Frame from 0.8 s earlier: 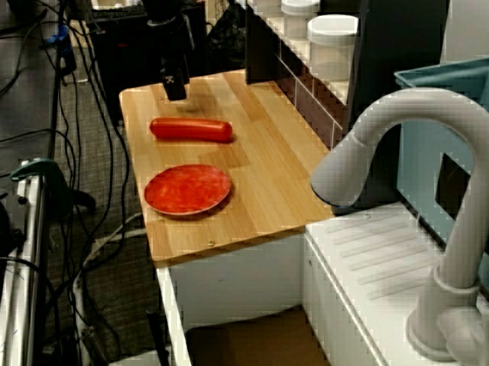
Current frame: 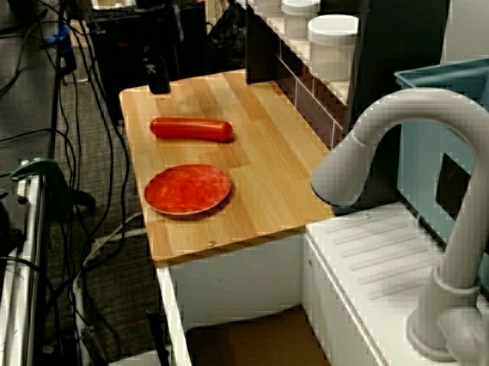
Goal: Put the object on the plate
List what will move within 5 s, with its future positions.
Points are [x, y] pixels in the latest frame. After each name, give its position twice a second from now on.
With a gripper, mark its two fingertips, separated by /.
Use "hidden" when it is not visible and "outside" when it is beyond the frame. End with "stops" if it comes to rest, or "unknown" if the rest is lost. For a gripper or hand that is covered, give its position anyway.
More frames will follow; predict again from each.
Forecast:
red sausage: [191, 130] [191, 130] [191, 130] [191, 130] [191, 130] [191, 130] [192, 127] [178, 112] [173, 124] [167, 135] [172, 149]
black robot gripper: [160, 92]/[170, 76] [155, 102]/[168, 88] [170, 105]/[181, 89] [175, 117]/[185, 100] [179, 128]/[189, 110] [183, 141]/[193, 122] [187, 141]/[193, 130] [172, 124]/[180, 113] [165, 137]/[175, 125] [158, 151]/[171, 136] [157, 161]/[172, 144]

